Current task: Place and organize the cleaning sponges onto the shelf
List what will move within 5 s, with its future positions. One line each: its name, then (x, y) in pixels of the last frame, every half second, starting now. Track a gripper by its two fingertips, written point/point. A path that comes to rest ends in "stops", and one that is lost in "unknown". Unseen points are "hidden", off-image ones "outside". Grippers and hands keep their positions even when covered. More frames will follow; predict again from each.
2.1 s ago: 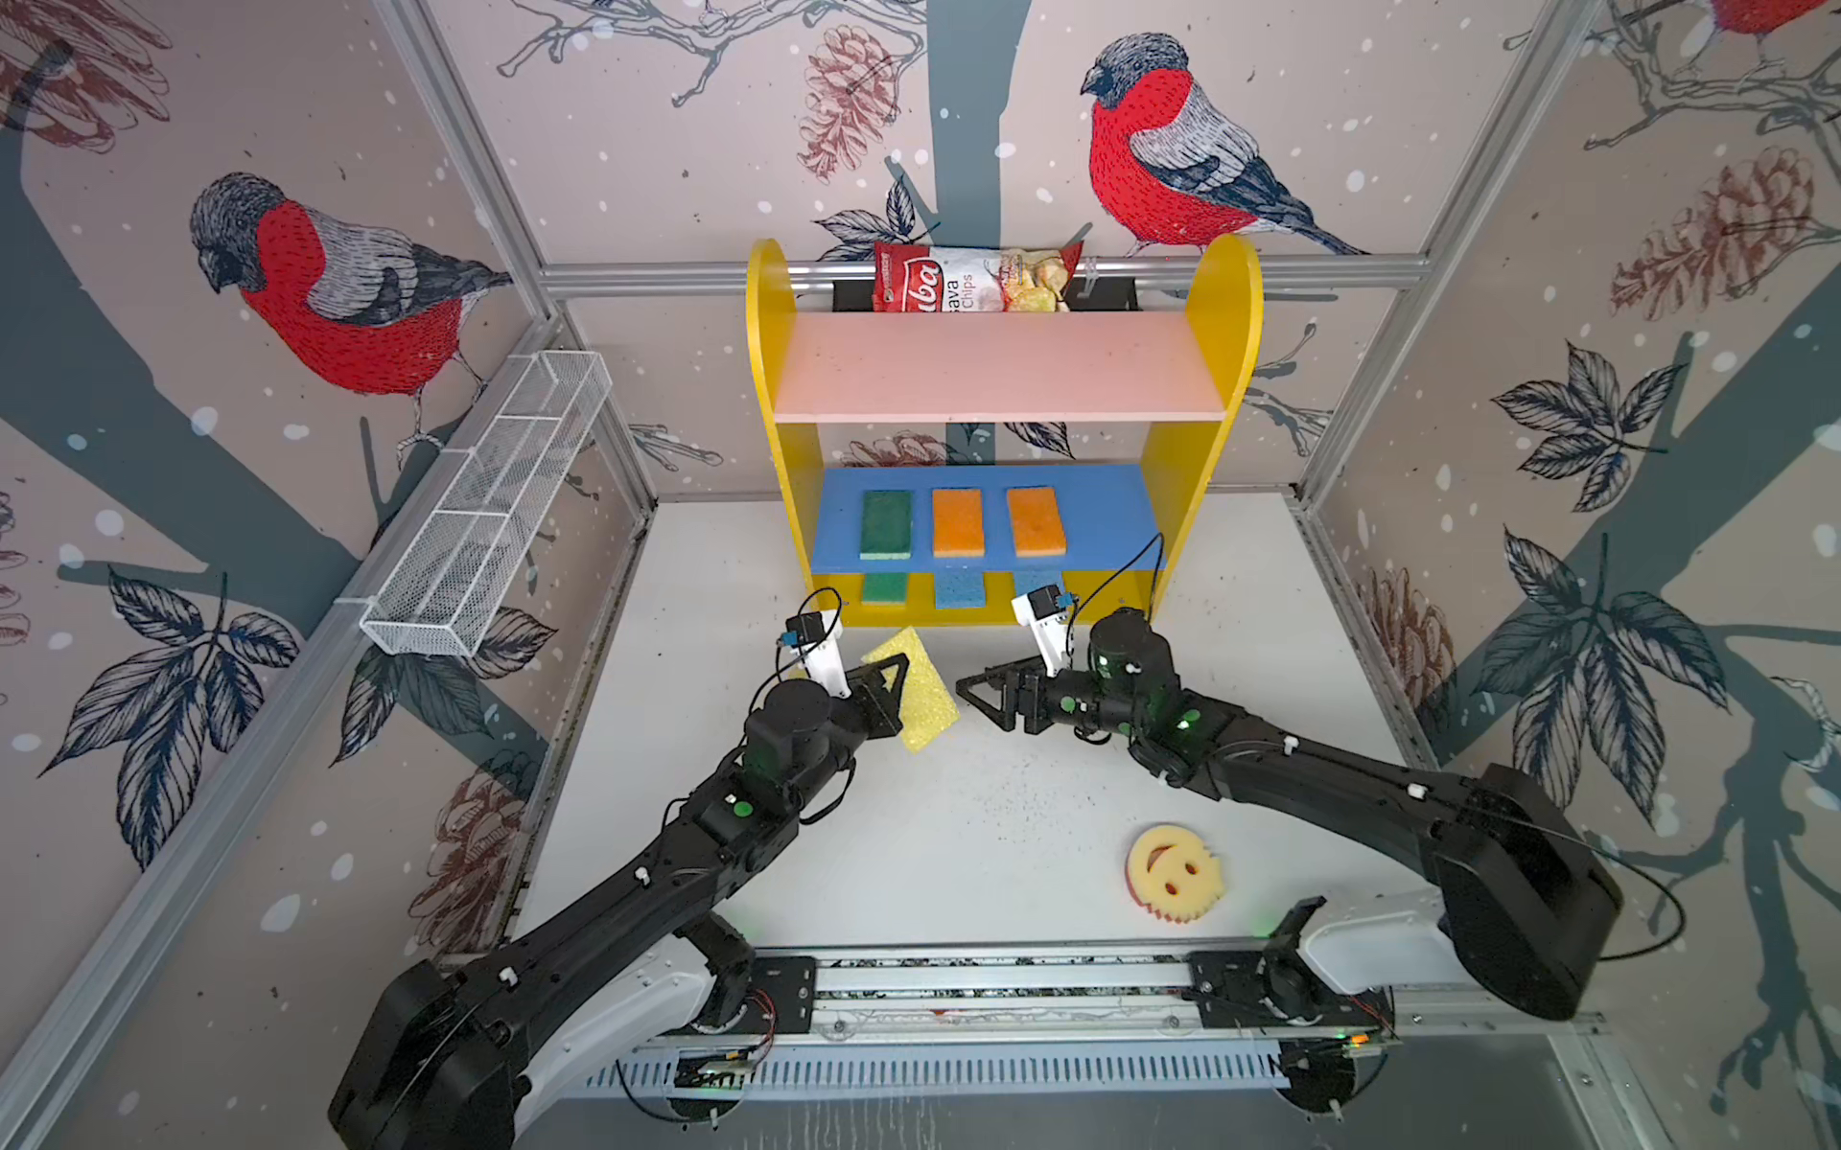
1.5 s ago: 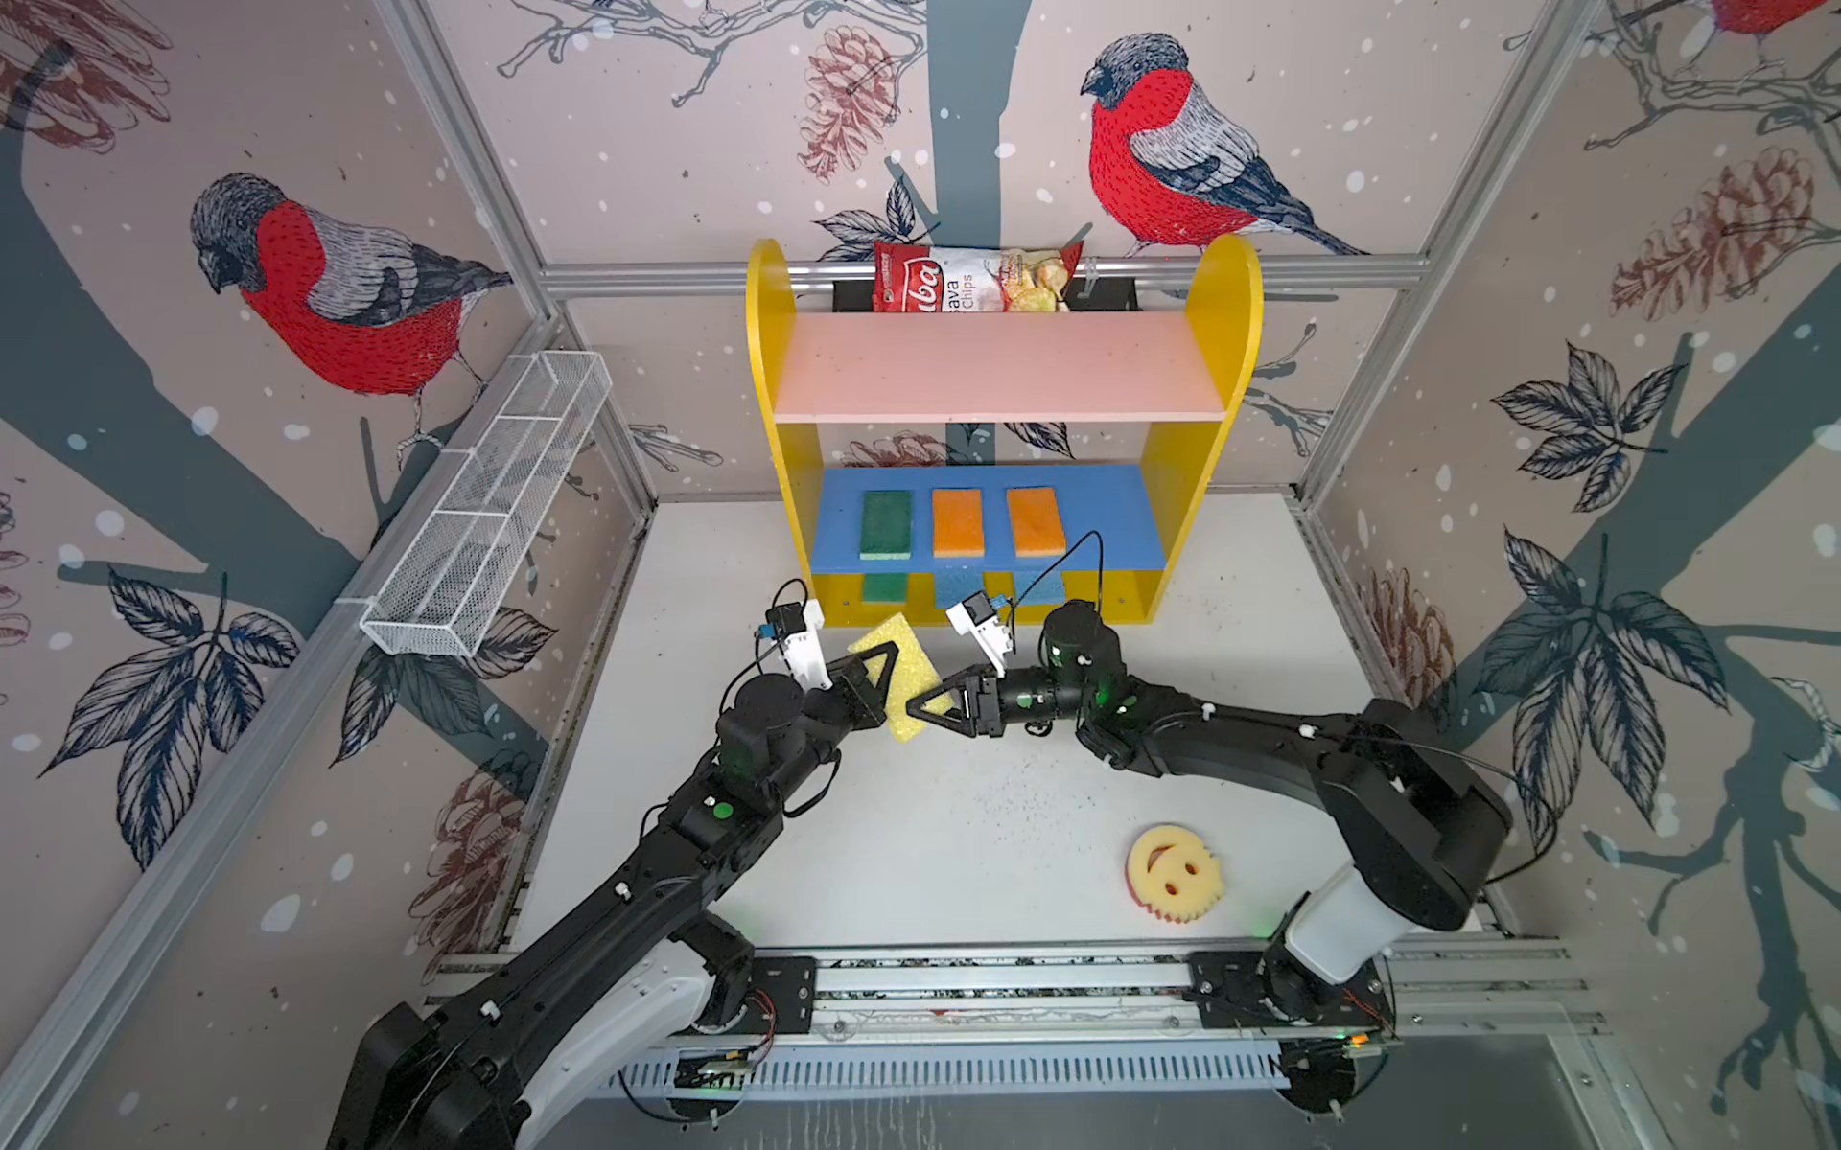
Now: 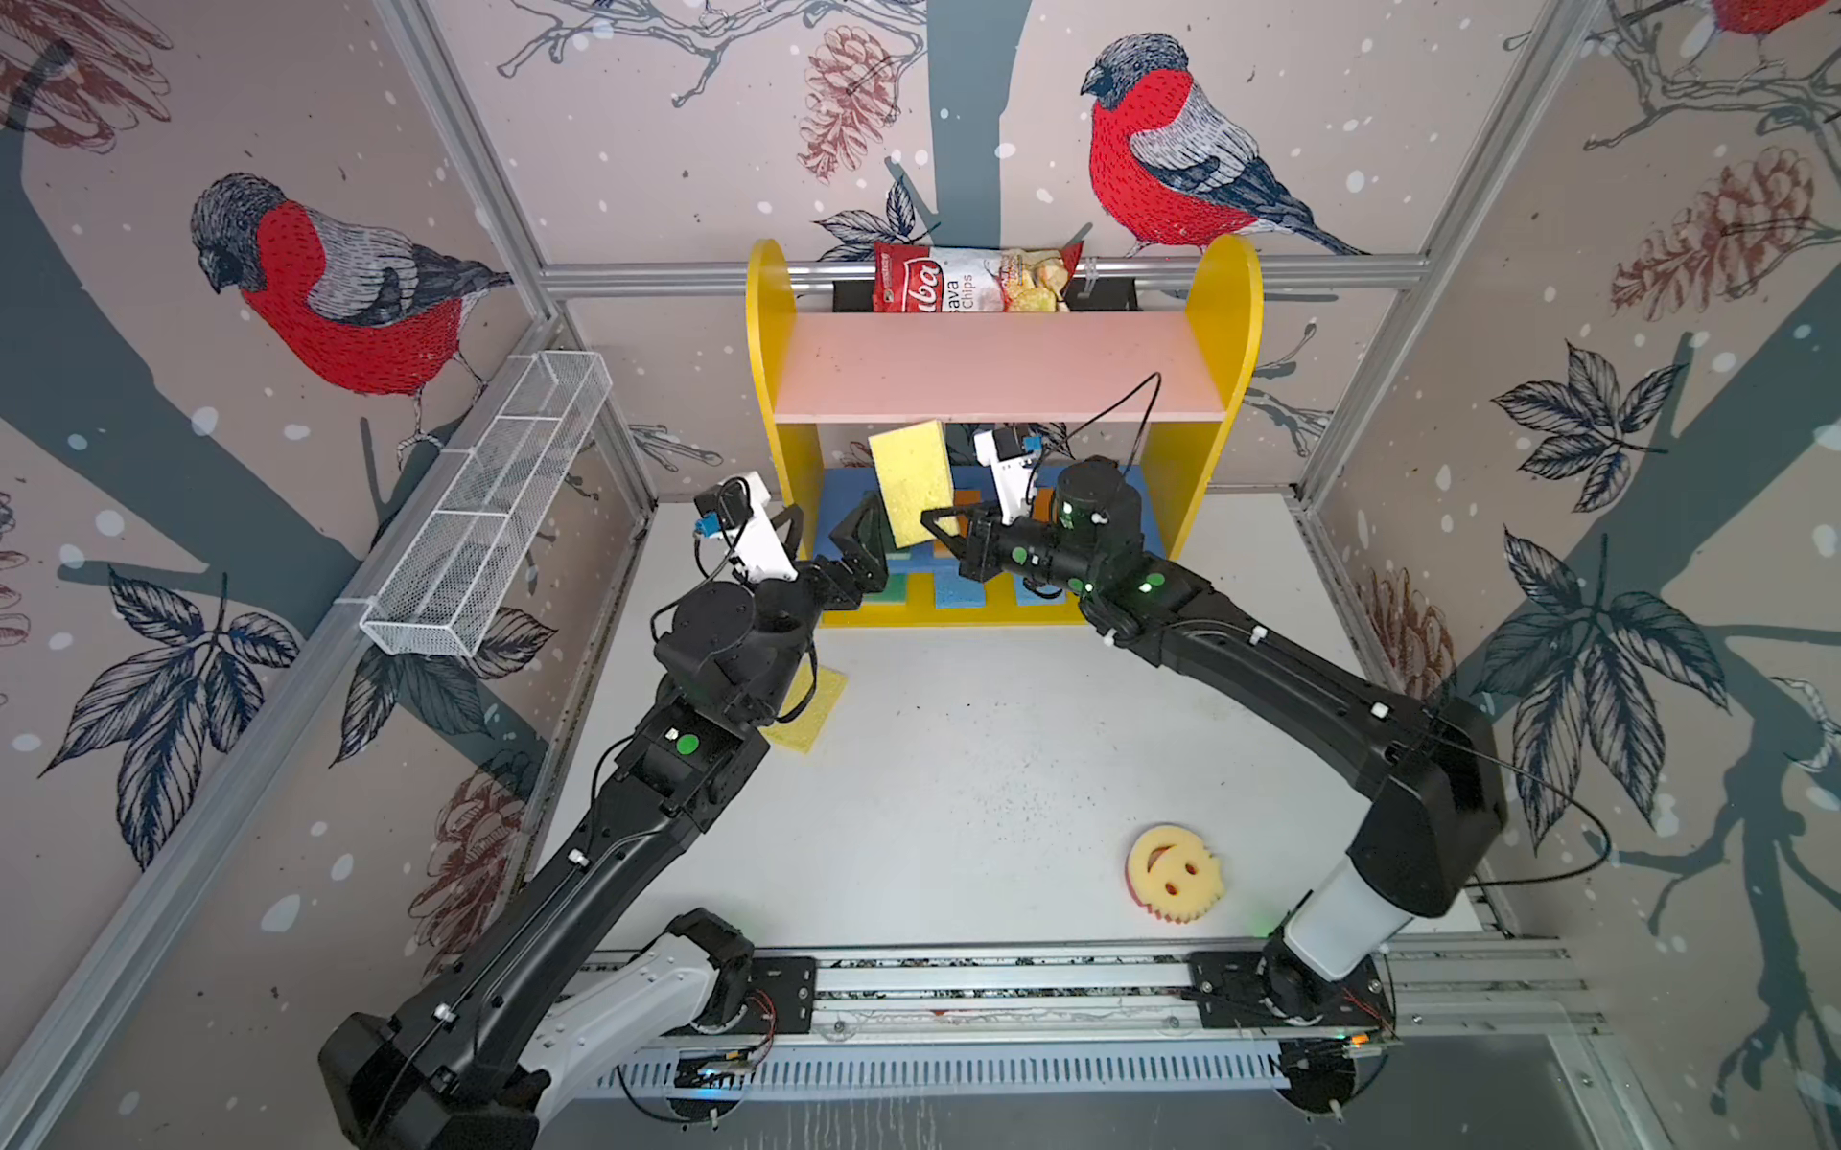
yellow rectangular sponge: (915, 483) (897, 408) (883, 348) (886, 347) (900, 342) (912, 339) (926, 342) (937, 355) (946, 359) (929, 356) (944, 378)
robot's left gripper: (800, 506)/(874, 497) (794, 400)/(879, 389) (816, 373)/(901, 360) (859, 350)/(940, 337) (868, 328)/(917, 314) (895, 337)/(896, 336) (894, 340)/(897, 339) (883, 338)/(885, 337) (877, 323)/(879, 322) (889, 340)/(890, 340) (893, 338)/(895, 337)
robot's right gripper: (922, 517)/(923, 516) (885, 418)/(886, 418) (880, 394)/(882, 394) (883, 387)/(892, 391) (892, 385)/(897, 388) (902, 371)/(912, 378) (907, 345)/(930, 360) (919, 356)/(948, 373) (926, 368)/(954, 385) (893, 378)/(920, 392) (921, 409)/(945, 425)

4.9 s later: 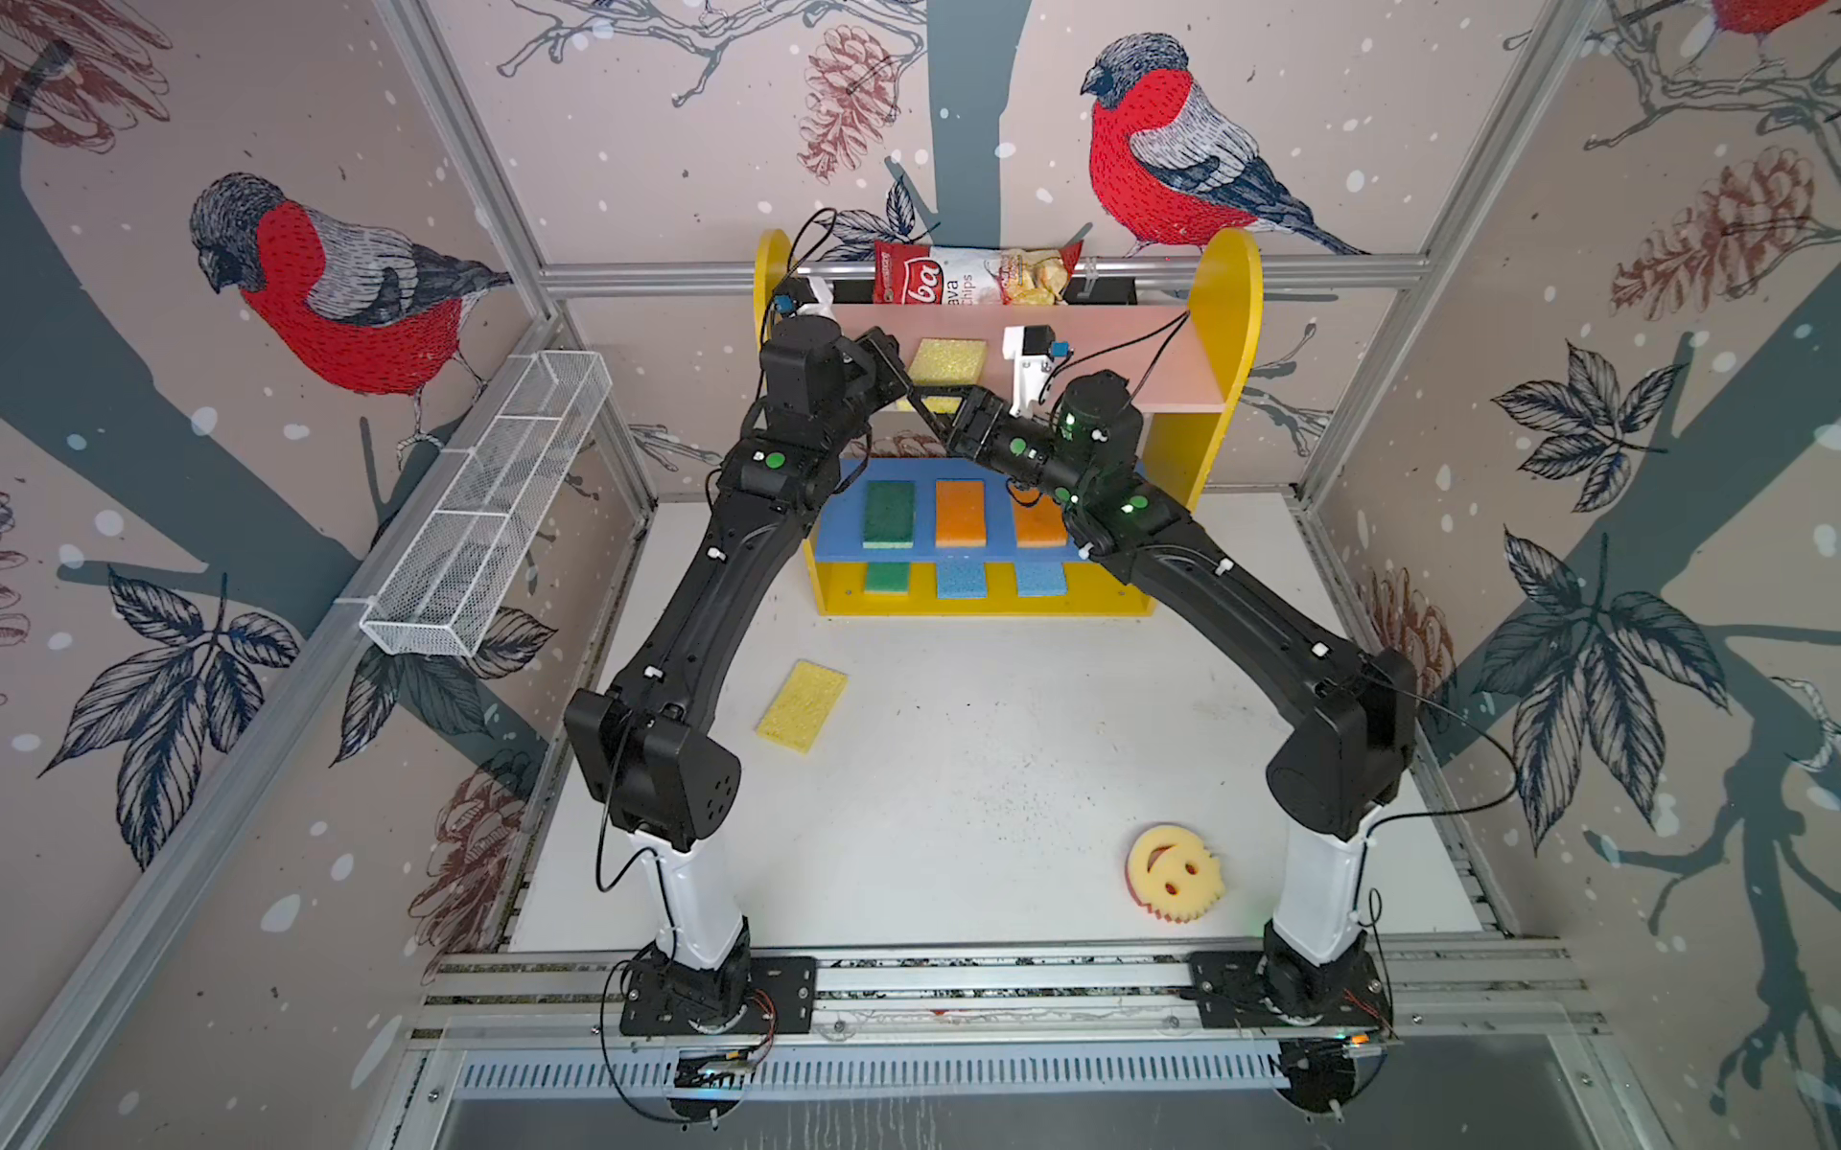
yellow rectangular sponge: (944, 374) (946, 481) (944, 719) (944, 719) (944, 719) (944, 719) (937, 703) (930, 676) (936, 651) (924, 582) (894, 511)
robot's left gripper: (893, 340)/(895, 339) (894, 343)/(896, 342) (871, 405)/(873, 404) (840, 531)/(850, 527) (890, 672)/(895, 670) (911, 691)/(915, 688) (890, 684)/(927, 666) (882, 652)/(927, 639) (928, 643)/(932, 642) (930, 583)/(932, 582) (885, 500)/(887, 499)
robot's right gripper: (913, 397)/(937, 411) (944, 415)/(967, 432) (969, 482)/(993, 494) (1007, 615)/(1041, 620) (977, 674)/(1009, 673) (964, 706)/(986, 705) (961, 685)/(963, 684) (954, 645)/(954, 644) (948, 617)/(949, 617) (954, 568)/(981, 551) (950, 541)/(965, 534)

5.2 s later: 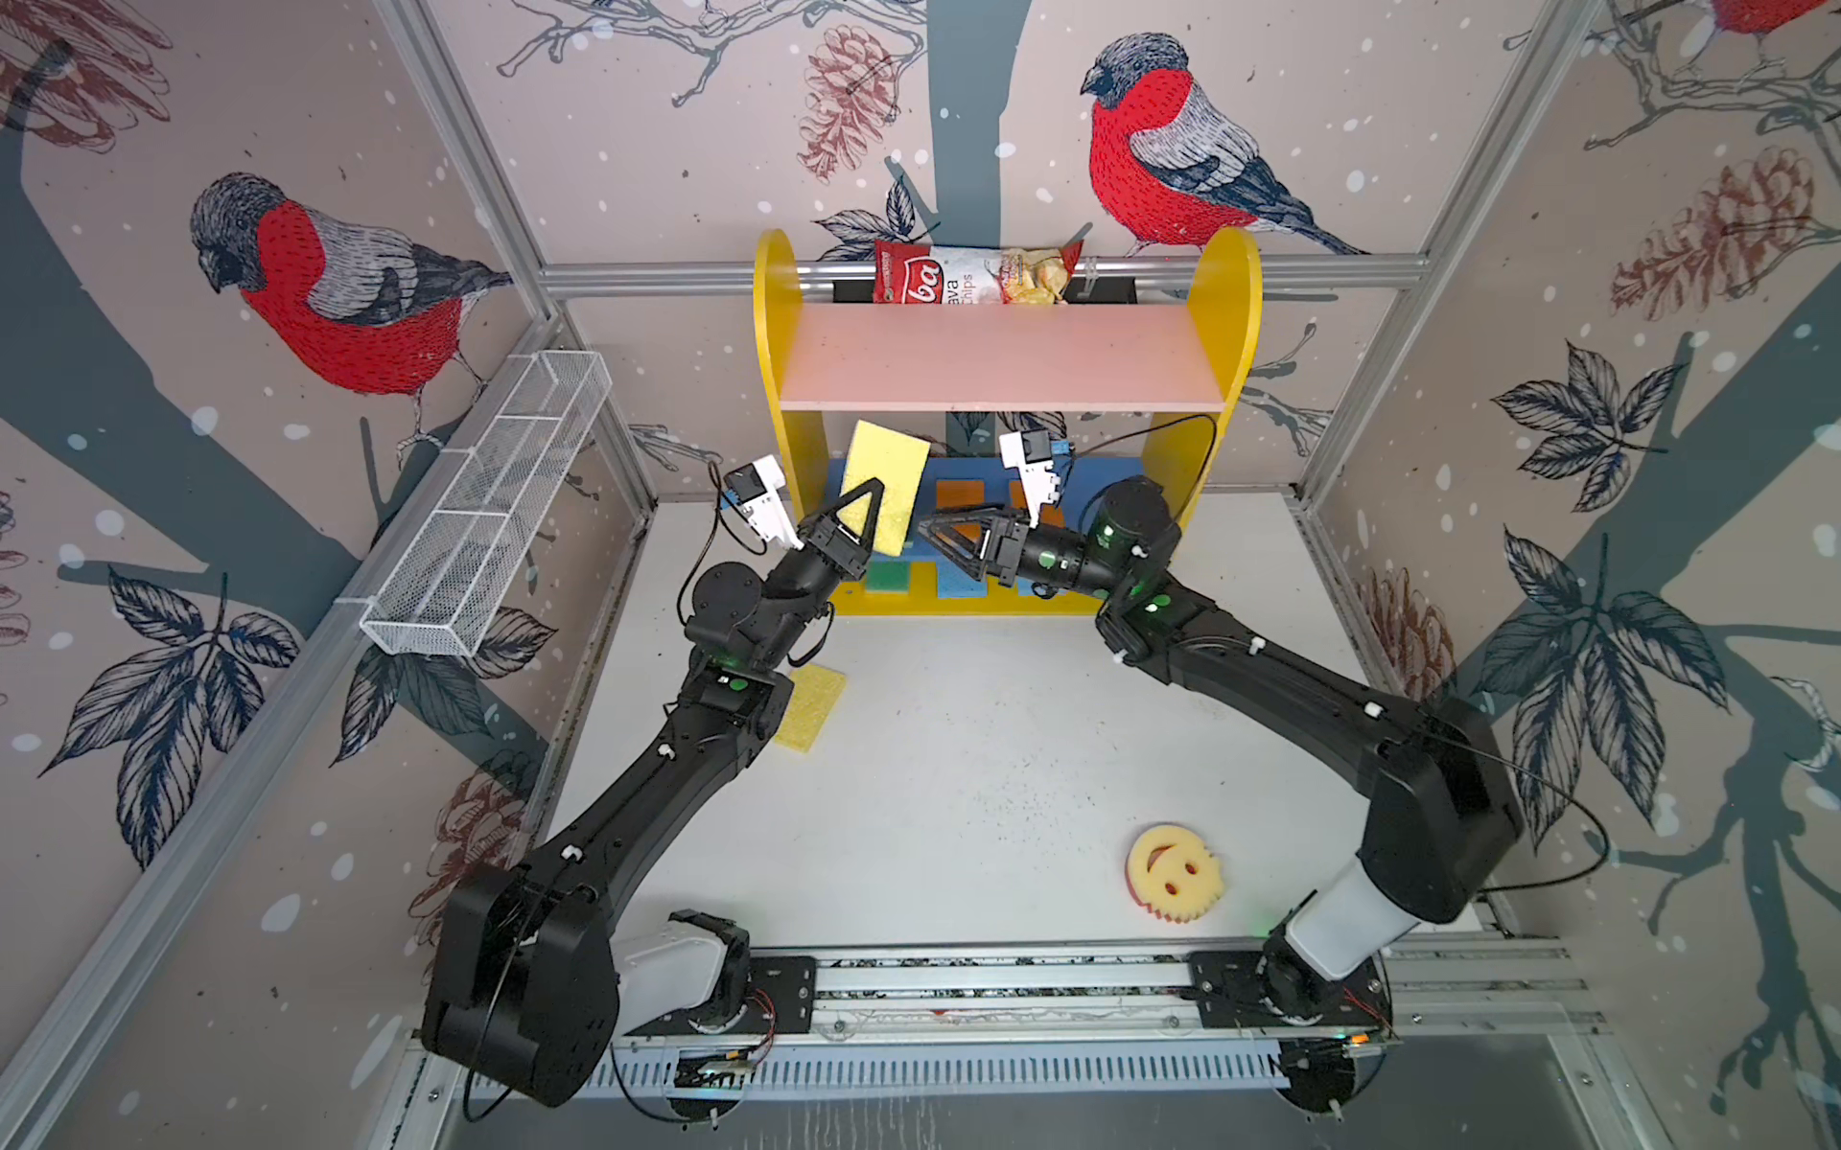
yellow rectangular sponge: (880, 489) (880, 440) (880, 392) (881, 355) (886, 361) (886, 371) stops
robot's left gripper: (877, 483)/(879, 482) (882, 448)/(883, 448) (874, 436)/(886, 433) (768, 459)/(821, 444) (709, 503)/(772, 480) (724, 508)/(785, 484) (756, 506)/(816, 485) (791, 484)/(839, 472) (811, 480)/(856, 469) (802, 484)/(847, 473) (782, 490)/(830, 478)
robot's right gripper: (917, 525)/(928, 516) (888, 511)/(900, 503) (884, 476)/(885, 475) (874, 404)/(875, 404) (882, 405)/(885, 407) (880, 395)/(888, 401) (878, 377)/(892, 390) (886, 383)/(900, 398) (897, 403)/(914, 422) (898, 405)/(916, 424) (894, 431)/(913, 445)

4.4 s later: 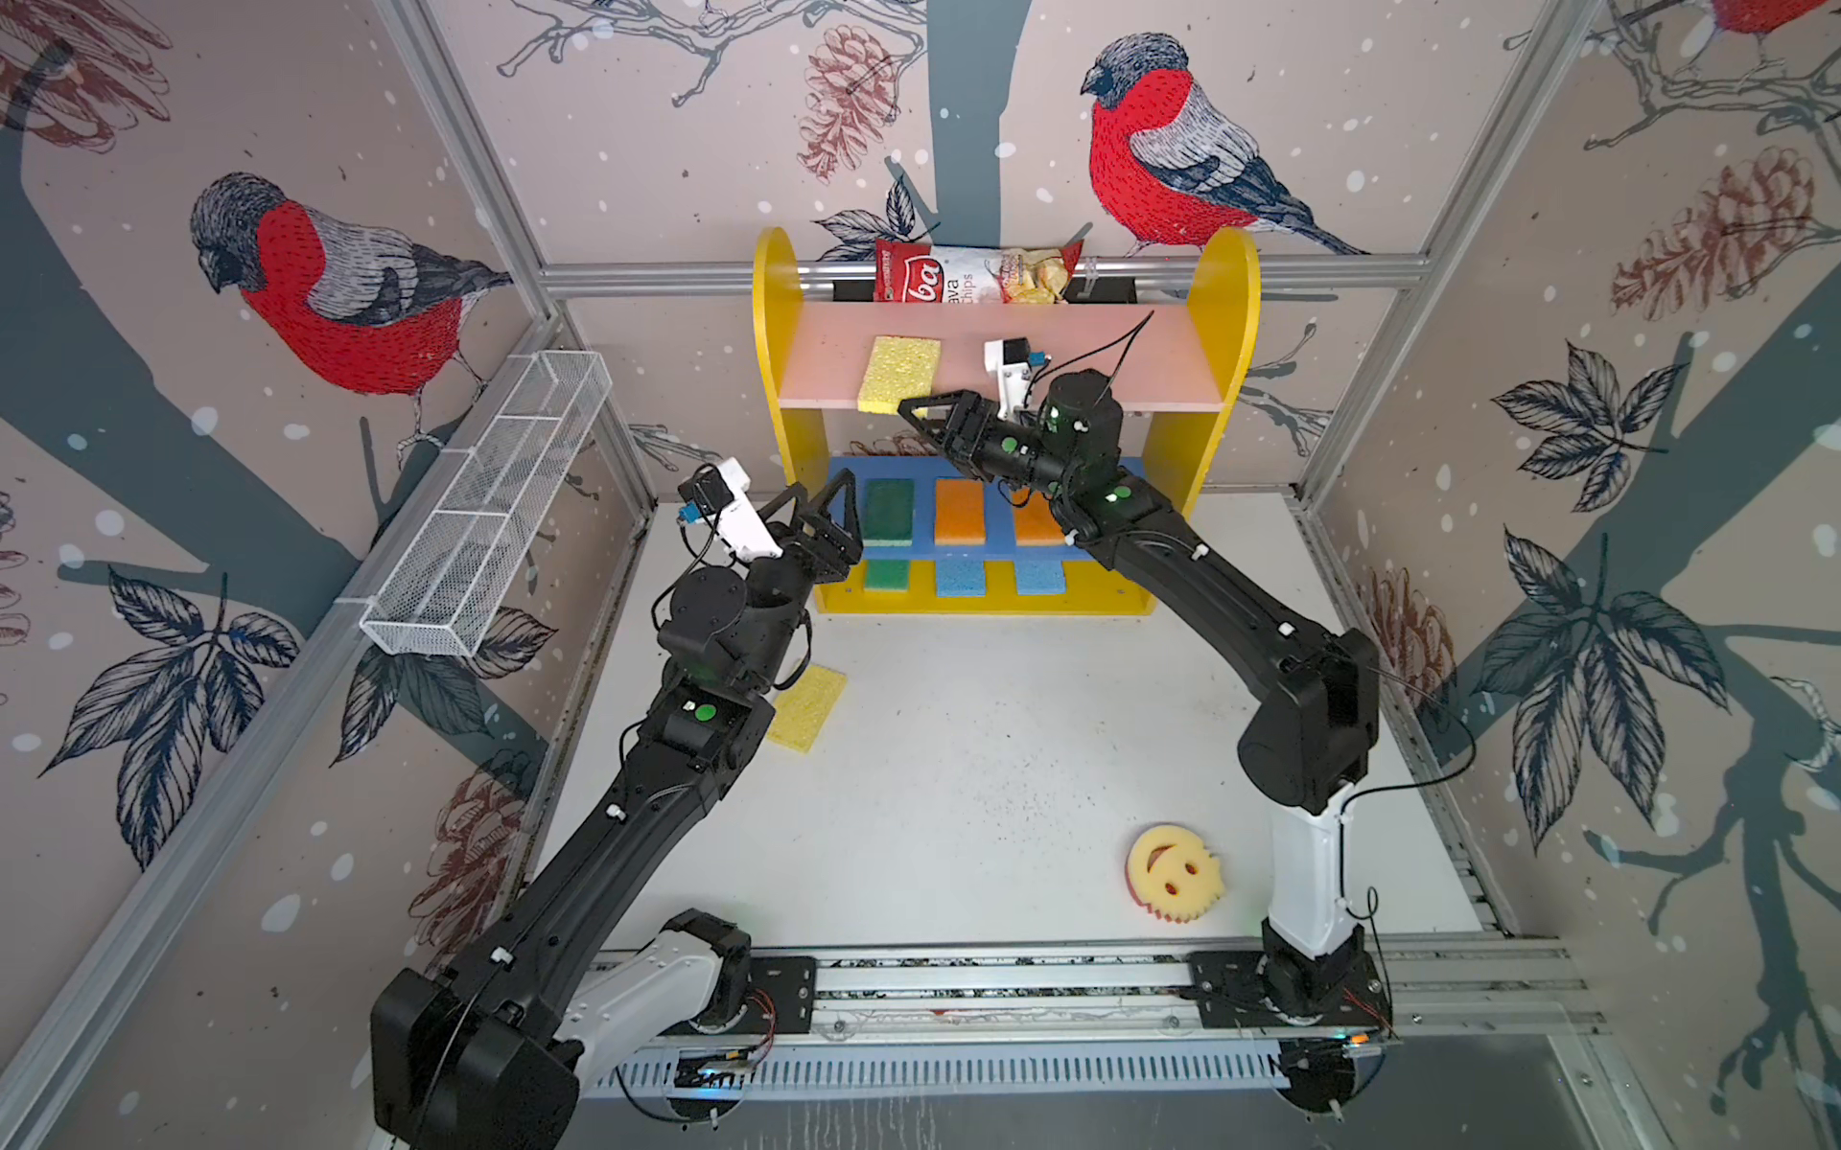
robot's right gripper: (898, 407)/(916, 426) (893, 419)/(912, 434) (904, 425)/(905, 426) (897, 410)/(898, 410) (900, 408)/(901, 408) (908, 402)/(909, 403) (910, 397)/(911, 398) (911, 388)/(912, 389) stops

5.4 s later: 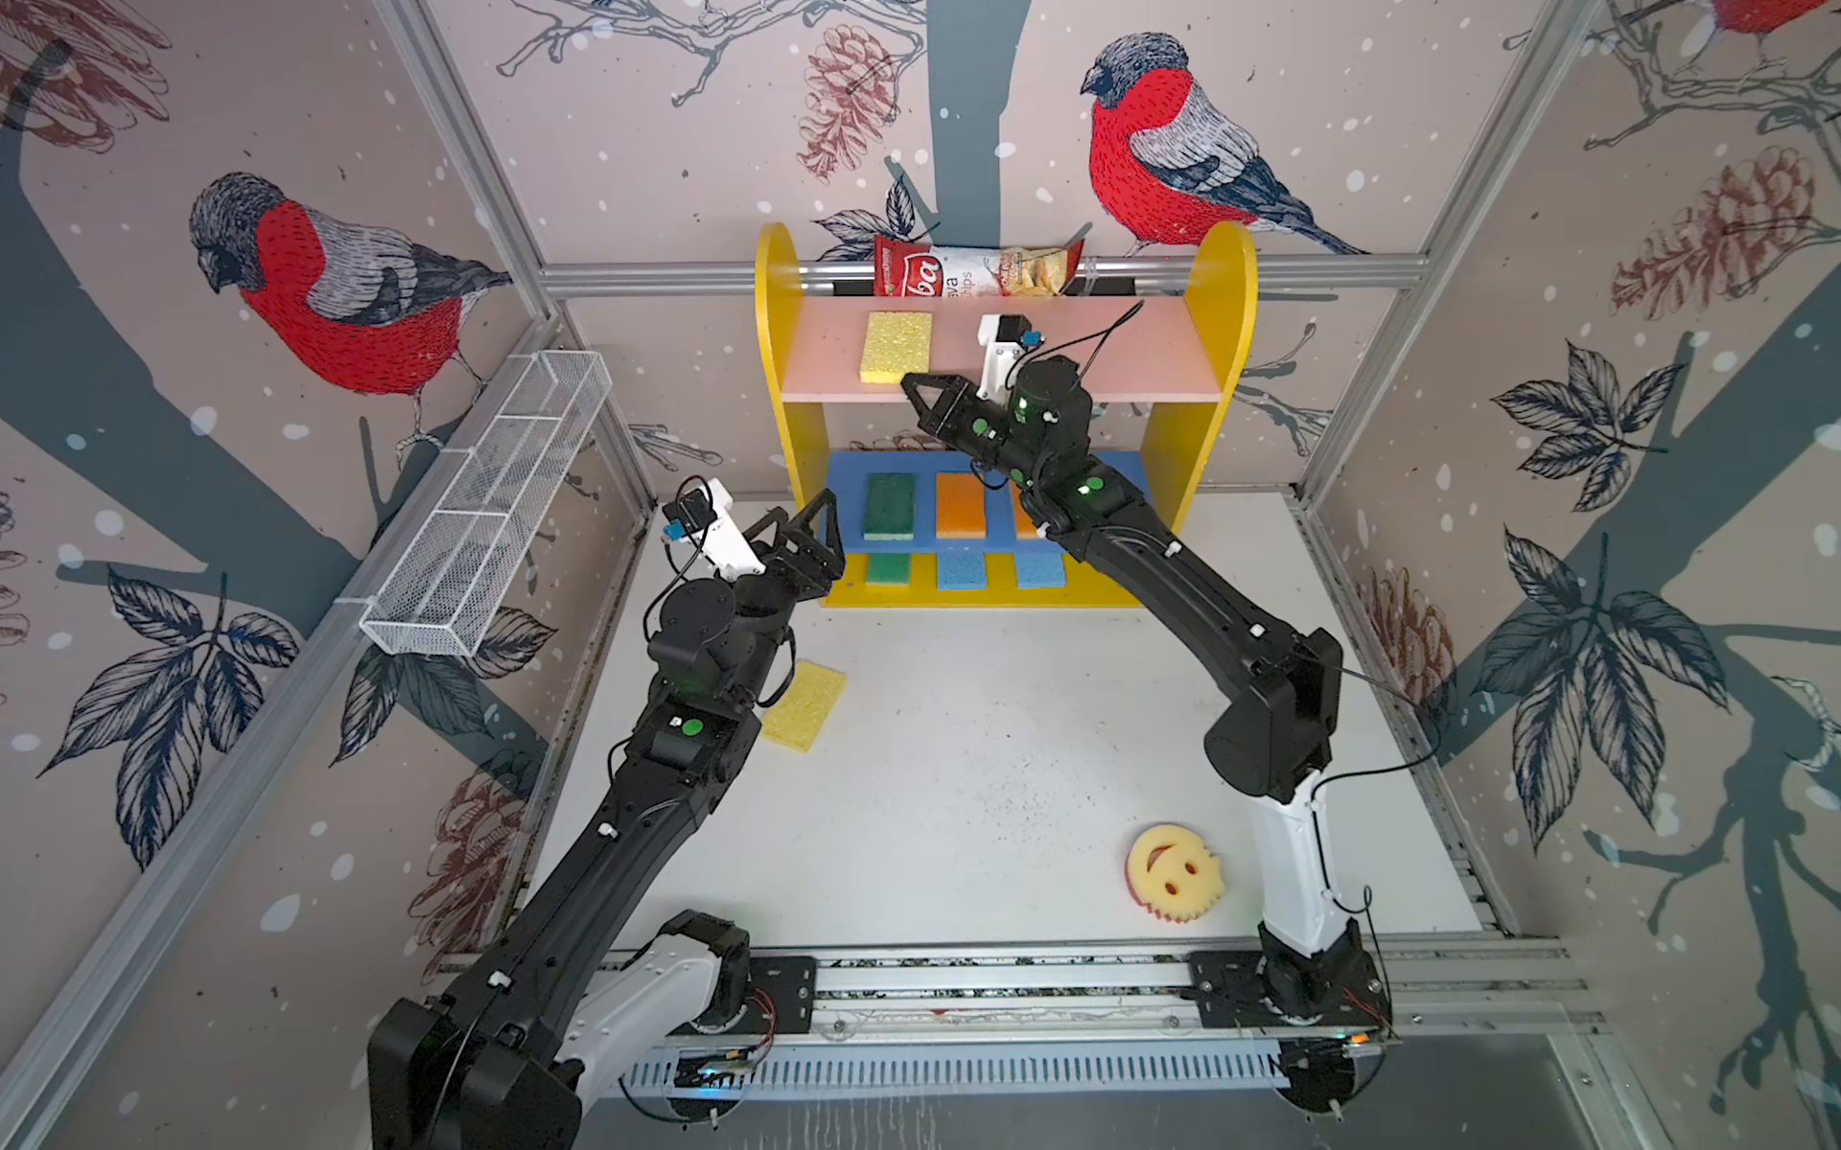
yellow rectangular sponge: (802, 704) (802, 704) (802, 704) (802, 704) (810, 704) (846, 700) (890, 669) (921, 580) (934, 502) (939, 483) (964, 414)
robot's left gripper: (784, 508)/(830, 494) (743, 565)/(804, 542) (752, 657)/(815, 624) (753, 713)/(810, 677) (776, 701)/(815, 672) (823, 706)/(824, 704) (862, 667)/(863, 666) (895, 558)/(897, 557) (899, 492)/(900, 491) (908, 472)/(910, 471) (882, 483)/(922, 461)
robot's right gripper: (908, 378)/(909, 378) (986, 426)/(996, 426) (1035, 503)/(1077, 505) (1033, 508)/(1071, 512) (1012, 504)/(1046, 511) (1020, 545)/(1049, 553) (1026, 572)/(1057, 576) (976, 592)/(1012, 587) (955, 556)/(984, 551) (955, 516)/(972, 518) (972, 461)/(974, 462)

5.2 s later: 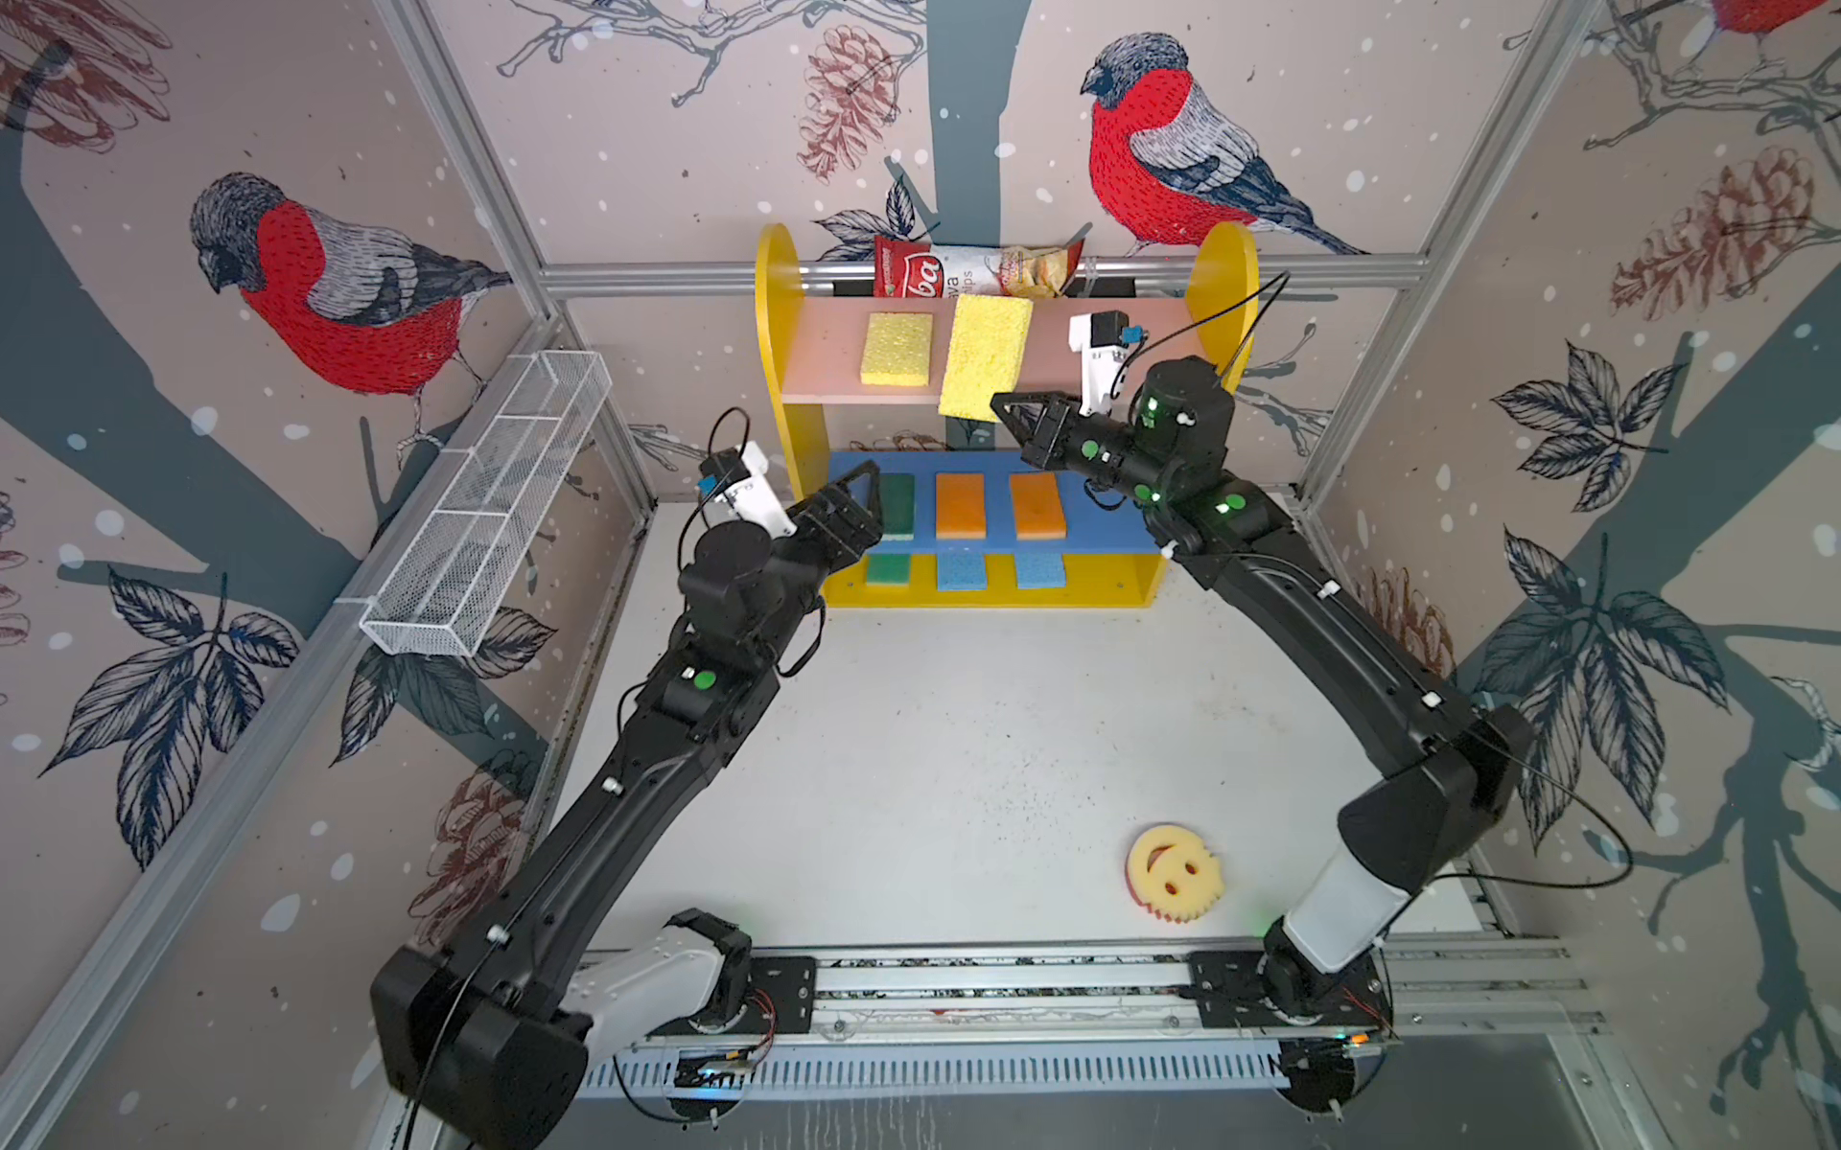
yellow rectangular sponge: (984, 356) (971, 348) (968, 340) (1001, 319) (1013, 323) (1002, 345) (1018, 344) (1035, 341) stops
robot's left gripper: (824, 495)/(874, 466) (700, 552)/(762, 513) (703, 557)/(768, 518) (706, 561)/(772, 523) (713, 563)/(778, 524) stops
robot's right gripper: (992, 400)/(993, 400) (979, 385)/(981, 385) (979, 380)/(980, 380) (1002, 365)/(1003, 366) (1031, 358)/(1032, 358) (1011, 373)/(1017, 377) (1015, 350)/(1036, 362) (1034, 339)/(1067, 356) (1004, 351)/(1055, 361) (999, 353)/(1070, 360) (1019, 358)/(1078, 365)

